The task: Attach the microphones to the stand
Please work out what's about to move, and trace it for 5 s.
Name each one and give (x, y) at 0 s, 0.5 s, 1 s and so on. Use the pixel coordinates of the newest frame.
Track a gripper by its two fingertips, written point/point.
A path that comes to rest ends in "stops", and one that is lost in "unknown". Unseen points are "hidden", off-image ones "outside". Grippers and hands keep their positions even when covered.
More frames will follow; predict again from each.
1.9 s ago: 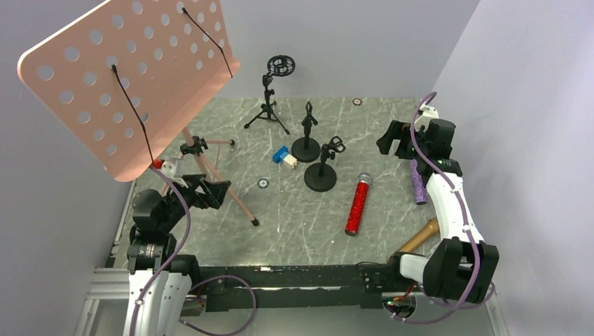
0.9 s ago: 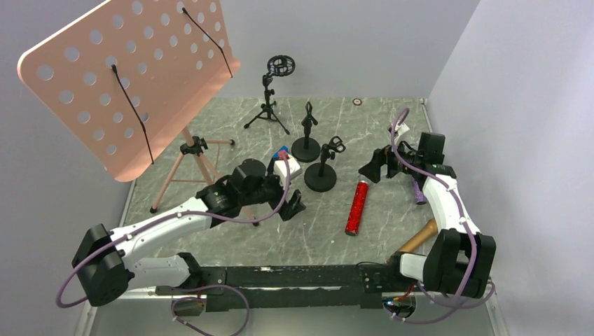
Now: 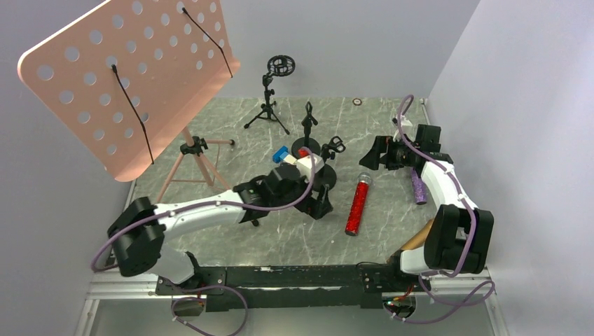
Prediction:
red glitter microphone: (358, 204) (358, 204) (358, 204) (358, 204) (358, 204) (358, 204) (338, 210) (332, 197) (346, 164) (356, 154) (356, 155)
robot's left gripper: (312, 194)/(332, 208) (320, 203)/(344, 214) (326, 209)/(348, 221) (335, 207)/(358, 219) (345, 212)/(366, 223) (350, 217)/(356, 221) (323, 222)/(331, 229) (317, 212)/(324, 219) (333, 182)/(341, 187) (346, 172)/(354, 177) (345, 174)/(353, 180)
robot's right gripper: (360, 161)/(378, 160) (367, 156)/(388, 159) (377, 154)/(399, 161) (377, 153)/(399, 160) (377, 153)/(399, 160) (377, 153)/(399, 160) (374, 153)/(396, 158) (360, 159)/(376, 152) (350, 164)/(353, 153) (347, 150)/(348, 147) (350, 141)/(350, 141)

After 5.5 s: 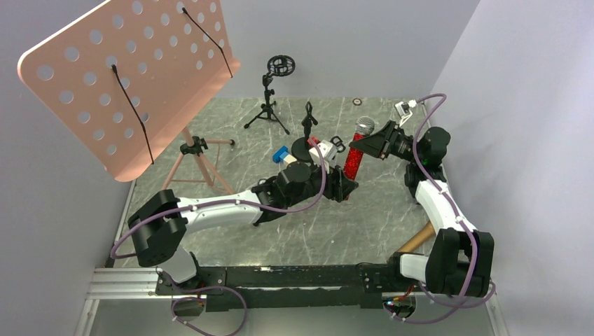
red glitter microphone: (355, 157) (358, 162) (363, 165) (364, 165) (364, 165) (364, 165) (365, 166) stops
black round-base microphone stand with spring clip: (306, 137) (306, 137) (306, 137) (306, 137) (306, 137) (305, 135) (298, 139) (297, 152) (308, 186) (318, 216) (318, 219)
robot's left gripper: (343, 174)/(358, 184) (296, 168)/(316, 182) (293, 157)/(313, 165) (298, 138)/(315, 143) (304, 123)/(315, 126) (308, 123)/(312, 124) (299, 106)/(304, 109) (296, 157)/(299, 162) (320, 203)/(321, 208) (330, 203)/(331, 209) (313, 196)/(319, 223)
robot's right gripper: (350, 142)/(351, 142) (352, 150)/(355, 147) (356, 153)/(360, 150) (357, 153)/(360, 150) (357, 153)/(361, 150) (358, 153)/(361, 150) (358, 153)/(362, 150) stops

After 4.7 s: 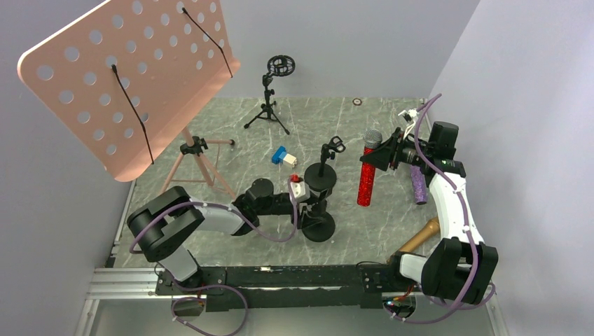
robot's left gripper: (322, 201)/(325, 219) (300, 197)/(308, 224) (300, 193)/(314, 219) (318, 184)/(320, 189) (321, 198)/(321, 198) (329, 195)/(329, 195) (333, 191)/(333, 191) (334, 191)/(334, 191) (329, 191)/(330, 193) (298, 184)/(308, 208) (302, 196)/(316, 223)

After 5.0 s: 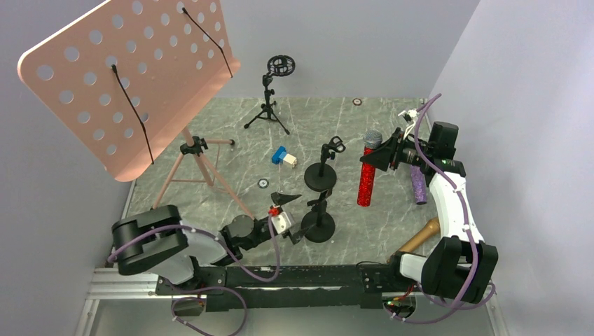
black round-base microphone stand with spring clip: (318, 219) (320, 221) (320, 225) (320, 225) (319, 224) (317, 220) (307, 212) stops
robot's left gripper: (302, 195)/(316, 222) (308, 189)/(326, 216) (302, 194)/(322, 219) (308, 203)/(329, 225) (319, 207)/(335, 222) (322, 209)/(327, 215) (314, 201)/(316, 208) (298, 197)/(304, 224) (290, 189)/(304, 215) (292, 187)/(307, 212) (297, 184)/(312, 209)

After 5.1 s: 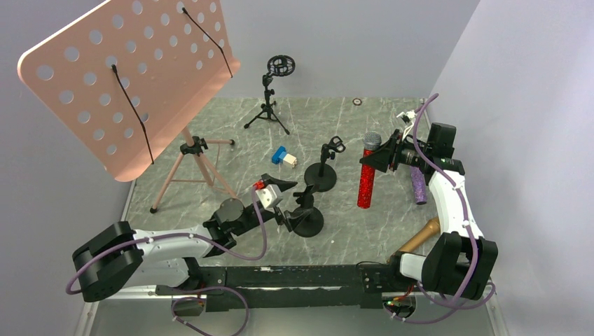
red glitter microphone: (368, 170) (368, 170) (350, 161) (331, 159) (319, 173) (320, 179) stops
robot's left gripper: (298, 183)/(312, 209) (304, 194)/(309, 202) (304, 194)/(310, 204) (304, 194)/(309, 204) (304, 194)/(309, 205) (305, 195)/(310, 206) (304, 194)/(309, 205) stops
robot's right gripper: (361, 159)/(364, 155) (361, 159)/(364, 155) (348, 156)/(352, 149) (313, 169)/(314, 158) (304, 184)/(302, 170) (307, 187)/(304, 173) (307, 189)/(306, 175) (302, 190)/(299, 177) stops

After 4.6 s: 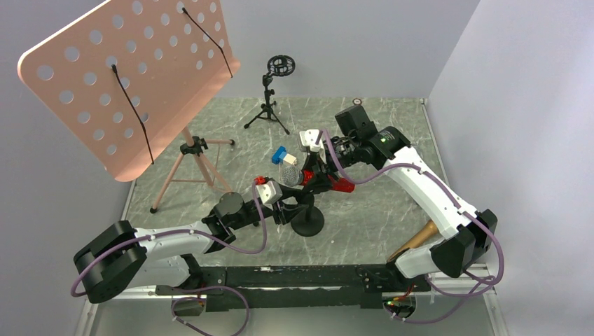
red glitter microphone: (316, 179) (317, 179) (316, 186) (314, 187) (312, 188) (312, 188) (312, 188) (312, 188) (312, 188) (312, 188) (329, 183)
black round-base microphone stand with spring clip: (307, 213) (308, 214) (308, 215) (308, 215) (308, 215) (308, 215) (308, 215) (308, 215) (308, 215) (308, 215) (321, 209)
robot's left gripper: (302, 192)/(308, 205) (305, 199)/(307, 203) (305, 198)/(308, 205) (305, 196)/(309, 205) (303, 190)/(312, 210) (296, 187)/(308, 213) (284, 200)/(297, 225) (289, 202)/(300, 227) (288, 199)/(300, 225) stops
robot's right gripper: (302, 189)/(300, 176) (303, 188)/(300, 175) (302, 193)/(299, 181) (298, 197)/(294, 186) (296, 198)/(292, 186) (308, 199)/(300, 171) (334, 196)/(330, 165) (328, 202)/(321, 174) (316, 206)/(306, 182) (312, 201)/(306, 188) (324, 198)/(320, 184)

